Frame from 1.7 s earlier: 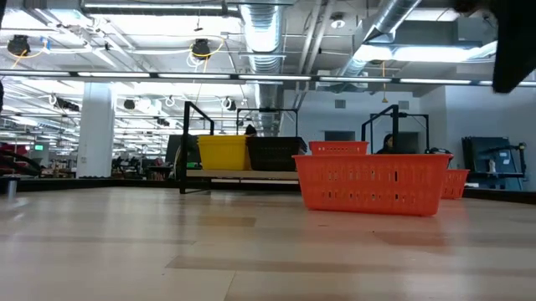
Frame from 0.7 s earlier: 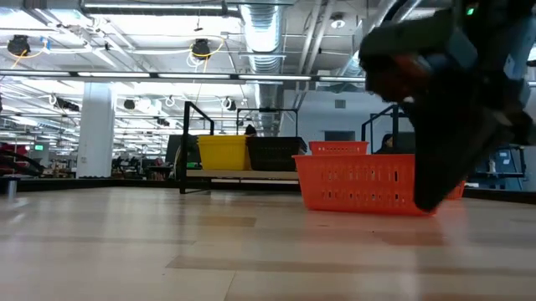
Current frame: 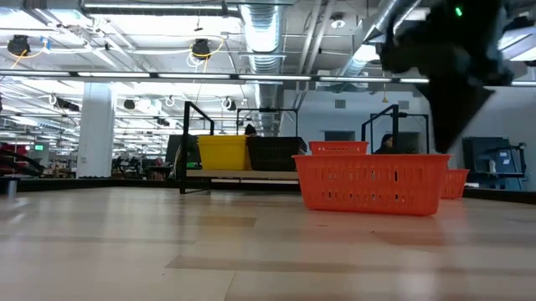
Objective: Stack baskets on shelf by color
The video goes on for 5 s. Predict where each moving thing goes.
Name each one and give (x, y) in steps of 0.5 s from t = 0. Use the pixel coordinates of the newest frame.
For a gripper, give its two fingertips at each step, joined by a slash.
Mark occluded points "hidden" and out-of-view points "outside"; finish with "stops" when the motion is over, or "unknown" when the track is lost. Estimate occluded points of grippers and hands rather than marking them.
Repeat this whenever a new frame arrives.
red perforated plastic basket: (371, 184) (371, 184) (371, 184) (352, 183) (344, 183) (344, 183) (344, 183) (353, 183) (351, 182) (347, 181) (347, 181)
robot's left gripper: outside outside outside outside outside outside outside outside outside outside (194, 13)/(194, 13)
robot's right gripper: (444, 147)/(444, 147) (400, 83)/(400, 83) (466, 211)/(466, 211) (436, 196)/(436, 196) (439, 183)/(439, 183) (391, 74)/(391, 74) (404, 181)/(404, 181) (402, 194)/(402, 194) (407, 189)/(407, 189) (402, 170)/(402, 170) (405, 35)/(405, 35)

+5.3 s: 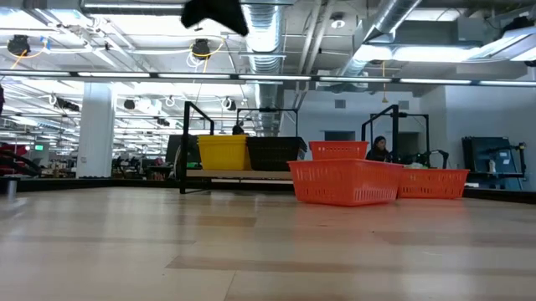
red perforated plastic basket: (347, 181) (347, 181) (347, 181) (345, 178) (342, 173) (339, 168) (354, 171) (382, 180) (393, 183) stops
robot's left gripper: (244, 34)/(244, 34) (287, 95)/(287, 95) (322, 106)/(327, 102) (312, 113)/(324, 105) (303, 153)/(315, 150) (299, 172)/(311, 170) (336, 125)/(350, 117) (317, 114)/(328, 103) (238, 102)/(239, 100) (195, 8)/(200, 4) outside
robot's right gripper: outside outside outside outside outside outside outside outside outside (451, 37)/(453, 39) (435, 85)/(445, 87)

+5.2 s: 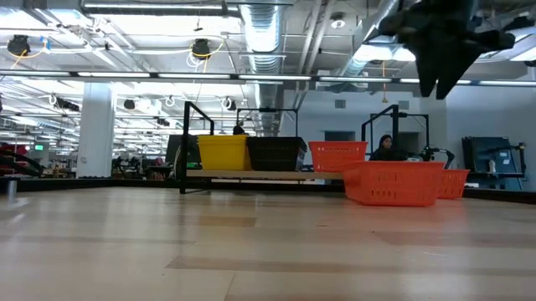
red perforated plastic basket: (393, 183) (393, 183) (392, 183) (363, 166) (319, 88) (335, 77) (345, 110) (329, 125) (330, 128) stops
robot's right gripper: (427, 97)/(442, 99) (422, 153)/(444, 156) (411, 169)/(429, 171) (410, 167)/(411, 168) (312, 30)/(312, 30) (365, 67)/(365, 67) (355, 81)/(355, 81) (341, 107)/(341, 107) (345, 110)/(345, 110) (339, 107)/(348, 108) (345, 83)/(355, 85)

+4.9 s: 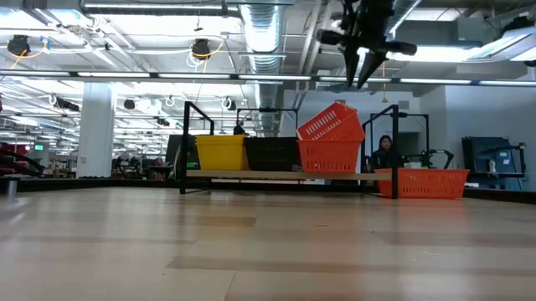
red perforated plastic basket: (332, 128) (332, 128) (328, 131) (325, 135) (332, 135) (335, 138) (336, 140) (336, 142) (338, 145) (341, 149) (343, 152)
red perforated plastic basket: (329, 156) (329, 156) (326, 156) (327, 156) (337, 156) (338, 156) (338, 156) (338, 156) (340, 156) stops
robot's right gripper: (347, 88)/(357, 89) (333, 93)/(344, 95) (332, 118)/(350, 119) (344, 125)/(346, 125) (350, 126)/(352, 126) (346, 128)/(357, 127) (344, 126)/(357, 125) (328, 115)/(329, 115) (309, 129)/(309, 129) (305, 84)/(305, 84) (360, 103)/(360, 103)

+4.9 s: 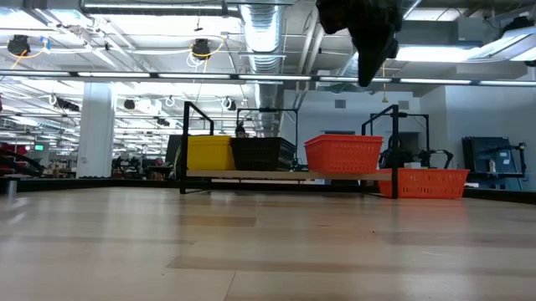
robot's right gripper: (361, 88)/(361, 88) (361, 149)/(361, 149) (342, 155)/(342, 155) (347, 155)/(347, 155) (287, 103)/(287, 103) (252, 122)/(252, 122) (275, 146)/(275, 146) (289, 132)/(289, 132) (279, 129)/(279, 129) stops

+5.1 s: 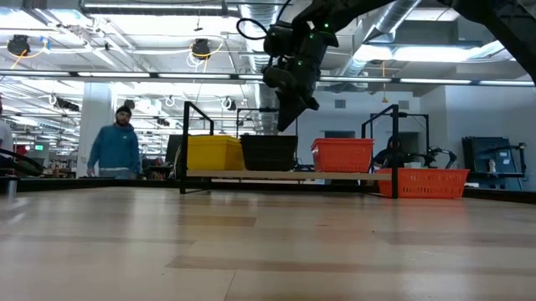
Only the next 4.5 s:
black plastic basket: (269, 153) (269, 153) (281, 153) stops
robot's left gripper: outside outside outside outside outside outside outside outside (232, 42)/(233, 42) (235, 106)/(235, 106)
robot's right gripper: (278, 129)/(278, 129) (271, 139)/(271, 139) (290, 150)/(290, 150) (272, 142)/(272, 142) (288, 146)/(288, 146) (298, 149)/(298, 149) (248, 109)/(248, 109) (243, 52)/(243, 52) outside outside

